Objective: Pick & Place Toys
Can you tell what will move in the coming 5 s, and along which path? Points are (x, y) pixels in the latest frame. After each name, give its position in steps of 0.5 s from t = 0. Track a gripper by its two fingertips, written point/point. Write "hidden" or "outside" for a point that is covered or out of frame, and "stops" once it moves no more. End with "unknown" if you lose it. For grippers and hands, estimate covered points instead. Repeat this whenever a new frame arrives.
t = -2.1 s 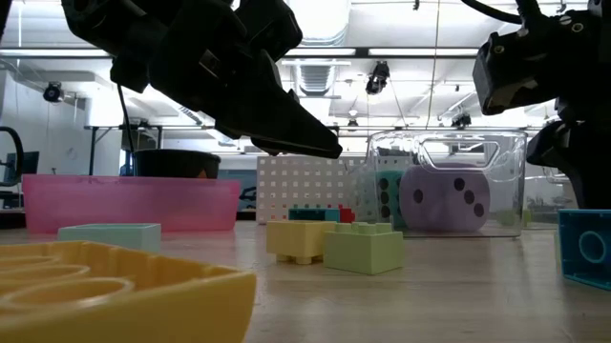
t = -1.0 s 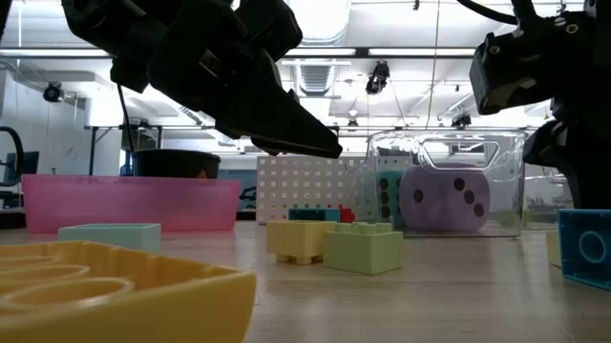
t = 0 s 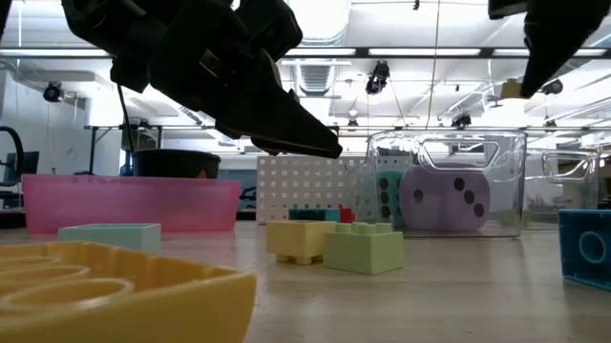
pale yellow brick: (516, 91) hidden hidden hidden (506, 218) stops
robot's left gripper: (339, 152)/(333, 144) (341, 149)/(335, 141) (341, 149)/(335, 141) (341, 149)/(335, 141) (341, 149)/(335, 141) (341, 153)/(341, 145) (337, 160)/(337, 153) stops
robot's right gripper: (524, 99)/(525, 100) (500, 157)/(507, 156) (485, 189)/(495, 188) (485, 207)/(493, 203) (462, 157)/(470, 159) (454, 75)/(453, 87) (456, 43)/(447, 58) (436, 44)/(429, 59) (433, 67)/(425, 78) (397, 41)/(395, 56) (378, 18)/(368, 41)

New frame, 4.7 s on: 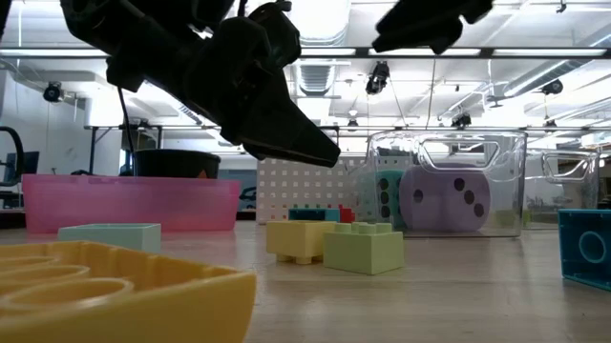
teal brick: (595, 248) (595, 248) (595, 248) (595, 248) (595, 248) (595, 248) (595, 248) (595, 248) (592, 247) (583, 247) (581, 247)
robot's left gripper: (335, 162)/(337, 155) (334, 162)/(335, 156) (304, 120)/(297, 107) (288, 134)/(276, 125) stops
robot's right gripper: (378, 33)/(375, 49) (375, 34)/(364, 56) (407, 4)/(380, 41) (545, 78)/(483, 111) (600, 201)/(535, 199) (578, 90)/(524, 127) (579, 174)/(533, 187) outside/(563, 209) outside/(569, 254) outside/(540, 246) outside/(537, 256)

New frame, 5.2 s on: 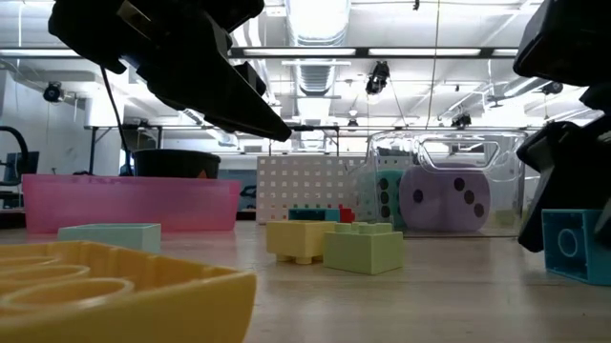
teal brick: (581, 247) (573, 244) (561, 240) (526, 168) (493, 90) (507, 140) (520, 191) (532, 210) (540, 218) stops
robot's right gripper: (607, 250)/(529, 251) (570, 247)/(527, 248) (553, 244)/(525, 246) (506, 169)/(490, 179) (476, 45)/(477, 55) (479, 109)/(489, 111) (493, 144)/(509, 144) (457, 113)/(472, 118) (422, 55)/(421, 74) (379, 34)/(371, 55) (377, 56)/(354, 79)

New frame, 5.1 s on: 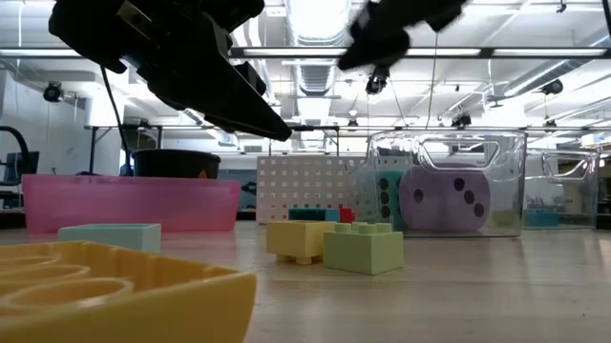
light green brick: (364, 248) (364, 248) (364, 248) (364, 248) (355, 247) (355, 247) (355, 247) (357, 245) (380, 211) (417, 153) (475, 61)
robot's left gripper: (287, 136)/(276, 127) (282, 142)/(273, 130) (218, 137)/(200, 122) (218, 148)/(201, 133) stops
robot's right gripper: (367, 36)/(341, 67) (377, 67)/(350, 99) outside/(364, 71) (343, 199)/(363, 213) (325, 142)/(354, 155) (350, 261)/(381, 253) (339, 262)/(374, 255) (338, 264)/(369, 257) (343, 269)/(362, 262) (418, 163)/(426, 162) (476, 68)/(485, 68)

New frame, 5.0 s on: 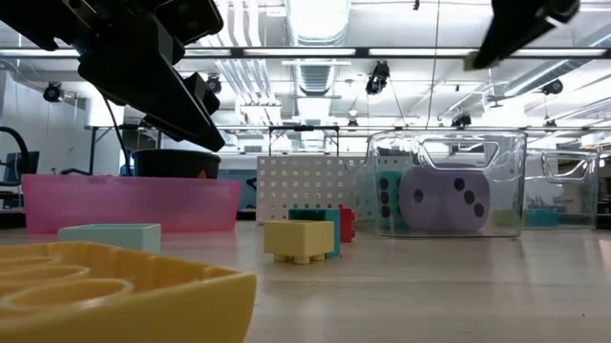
light green brick: (475, 61) (516, 116) (519, 188) (520, 217) stops
robot's left gripper: (220, 146)/(204, 132) (220, 146)/(204, 132) (229, 145)/(216, 131) (228, 148)/(213, 135) (227, 148)/(213, 136) (226, 150)/(212, 137) (266, 127)/(248, 125) (325, 165)/(314, 165) (354, 210)/(327, 222) (334, 226)/(312, 238) (340, 223)/(328, 230)
robot's right gripper: (476, 68)/(485, 68) (514, 121)/(527, 121) (504, 142)/(524, 141) (458, 98)/(474, 105) (397, 53)/(405, 71) (323, 69)/(339, 100) (431, 142)/(435, 144) (463, 110)/(462, 129) (472, 100)/(469, 129) (479, 110)/(474, 137) (474, 98)/(470, 128)

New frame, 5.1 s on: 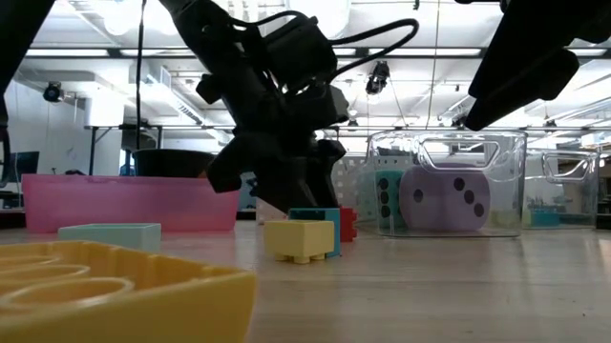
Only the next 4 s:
red brick: (340, 225) (340, 225) (339, 226) (338, 221) (339, 198) (346, 149) (355, 135) (358, 124) (364, 112)
robot's left gripper: (338, 225)/(324, 233) (350, 213)/(321, 233) (349, 214)/(322, 234) (337, 223)/(326, 230) (340, 195)/(331, 201) (344, 150)/(337, 150) (354, 136)/(349, 137) (358, 115)/(355, 113) (360, 111)/(356, 109)
robot's right gripper: (474, 98)/(470, 128) (474, 99)/(470, 129) (474, 100)/(470, 129) (474, 100)/(470, 129) (463, 100)/(462, 128) (399, 94)/(403, 112) (361, 106)/(375, 114) (355, 100)/(373, 108) (352, 100)/(371, 110)

